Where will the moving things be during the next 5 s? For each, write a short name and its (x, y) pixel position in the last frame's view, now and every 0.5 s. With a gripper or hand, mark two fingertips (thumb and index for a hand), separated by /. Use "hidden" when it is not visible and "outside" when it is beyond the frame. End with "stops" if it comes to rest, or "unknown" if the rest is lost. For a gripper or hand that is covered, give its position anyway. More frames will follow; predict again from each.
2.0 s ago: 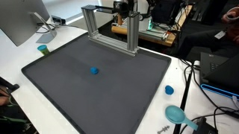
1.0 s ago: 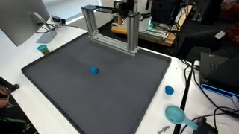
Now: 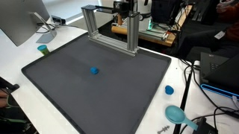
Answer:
white VR controller: (226, 2) (226, 2) (226, 2) (230, 10) (230, 4) (227, 3) (228, 6) (231, 9) (224, 13) (222, 15) (228, 10)
human hand on the left: (7, 95)/(7, 104) (6, 94)/(4, 107) (6, 90)/(4, 107) (5, 88)/(3, 94) (6, 89)/(7, 93) (6, 89)/(8, 95) (5, 89)/(8, 95) (9, 97)/(8, 106) (14, 114)/(10, 119) outside outside
human hand on the right: (224, 4)/(218, 7) (224, 4)/(218, 7) (224, 4)/(218, 7) (228, 11)/(221, 15) (227, 6)/(221, 11) (224, 5)/(218, 8) (226, 7)/(219, 11) (228, 10)/(221, 15) (223, 14)/(215, 18) (221, 16)/(214, 20) (225, 11)/(218, 15)
gripper: (128, 0)/(145, 4) (128, 0)/(145, 4) (128, 0)/(145, 4) (128, 0)/(145, 4) (128, 0)/(144, 4) outside outside outside outside outside outside

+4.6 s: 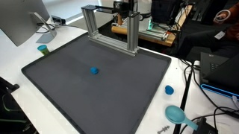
wooden roller: (120, 26) (120, 26) (120, 26) (120, 26) (120, 26) (119, 26) (120, 26) (118, 26) (111, 25) (98, 20) (94, 19)
white VR controller: (223, 16) (229, 9) (231, 10) (231, 11) (232, 13) (233, 14) (234, 14) (236, 9) (236, 8) (235, 12) (214, 16)
human hand on the right: (221, 16)/(215, 20) (226, 10)/(219, 14) (227, 11)/(220, 15) (228, 12)/(220, 16) (229, 12)/(221, 16) (230, 13)/(223, 17) (230, 13)/(223, 18) (230, 8)/(223, 13) (231, 7)/(224, 12) (230, 11)/(223, 16) (213, 17)/(205, 22)
gripper: outside outside outside/(127, 1) (116, 3)/(126, 5) (116, 4)/(123, 5) (116, 5)/(123, 6) (116, 6)/(122, 8) (115, 5)/(121, 7) (111, 1)/(117, 4) outside outside

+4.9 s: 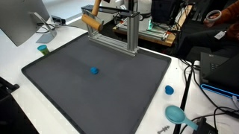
wooden roller: (93, 18) (99, 28) (94, 34) (88, 40) (83, 46) (85, 53) (88, 60) (90, 61) (92, 63) (92, 66) (90, 63)
white VR controller: (214, 16) (218, 16) (218, 20) (218, 25) (218, 29) (227, 20) (236, 12) (237, 11) (238, 10) hidden hidden
human hand on the right: (212, 17)/(205, 22) (216, 17)/(209, 22) (216, 20)/(209, 25) (216, 24)/(209, 28) (216, 28)/(209, 31) (224, 19)/(217, 23) (231, 12)/(224, 16) (233, 10)/(227, 14) (234, 8)/(229, 12) (235, 5)/(229, 8) (235, 5)/(229, 9)
gripper: outside (94, 2)/(100, 3) (95, 4)/(102, 5) (86, 9)/(91, 11) (73, 19)/(77, 23) (71, 28)/(75, 31) (79, 39)/(83, 43) (82, 42)/(87, 46) (82, 43)/(86, 47) (85, 46)/(88, 51) (83, 40)/(85, 45)

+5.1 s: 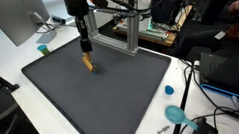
wooden roller: (89, 63) (91, 64) (91, 65) (91, 67) (92, 67) (94, 66) (95, 66) (98, 66) (98, 66) (95, 66) (93, 66)
white VR controller: hidden hidden hidden (238, 16) hidden (236, 7) hidden hidden hidden hidden hidden
human hand on the right: (235, 6)/(229, 10) (234, 7)/(229, 11) (234, 10)/(228, 14) (234, 14)/(227, 18) (234, 12)/(228, 16) (230, 6)/(223, 11) (230, 5)/(224, 9) (232, 5)/(226, 10) (233, 7)/(227, 11) (233, 8)/(227, 12) (233, 9)/(227, 13)
gripper: (83, 40)/(85, 45) (86, 43)/(88, 48) (86, 44)/(88, 49) (85, 46)/(87, 51) (86, 47)/(88, 52) (87, 47)/(90, 51) (88, 47)/(91, 51) (89, 47)/(92, 52) (90, 48)/(93, 53) (87, 45)/(89, 49) (87, 45)/(89, 50)

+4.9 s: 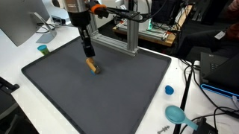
white VR controller: hidden hidden hidden hidden hidden hidden (237, 12) (234, 14) (232, 18) (229, 21) (228, 21)
human hand on the right: (233, 10)/(227, 14) (233, 7)/(227, 11) (234, 6)/(228, 10) (234, 6)/(228, 10) (234, 5)/(228, 10) (234, 6)/(228, 10) (231, 11)/(224, 15) (229, 14)/(222, 19) (228, 17)/(220, 21) (226, 20)/(218, 23) (226, 20)/(217, 24)
gripper: (86, 45)/(89, 50) (88, 46)/(91, 51) (88, 46)/(91, 51) (89, 46)/(92, 50) (88, 47)/(91, 51) (88, 47)/(91, 52) (90, 48)/(93, 52) (88, 48)/(91, 52) (86, 49)/(88, 53) (85, 49)/(86, 54) (84, 50)/(84, 55)

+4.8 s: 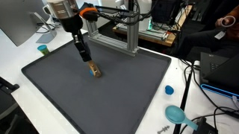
wooden roller: (94, 69) (94, 69) (94, 69) (93, 69) (87, 72) (80, 75) (76, 72) (74, 66) (71, 61) (70, 59) (72, 66)
blue play dough: (94, 72) (94, 72) (93, 72) (93, 72) (90, 71) (83, 75) (78, 80) (77, 82) stops
white VR controller: (228, 21) (229, 20) (231, 18) (230, 12) (230, 15) (231, 5) hidden hidden hidden (234, 8) (233, 10)
human hand on the right: (225, 20)/(217, 24) (226, 20)/(217, 24) (227, 19)/(217, 24) (227, 13)/(217, 17) (226, 15)/(217, 19) (227, 5)/(219, 9) (227, 1)/(221, 4) (228, 2)/(222, 4) (228, 2)/(222, 6) (229, 7)/(222, 12) (229, 12)/(220, 17)
gripper: (84, 50)/(85, 55) (83, 50)/(84, 55) (83, 50)/(85, 55) (82, 50)/(85, 54) (77, 52)/(80, 57) (75, 55)/(78, 60) (68, 48)/(71, 53) (74, 46)/(78, 50) (68, 39)/(73, 44) (64, 35)/(68, 40) (68, 44)/(73, 49)

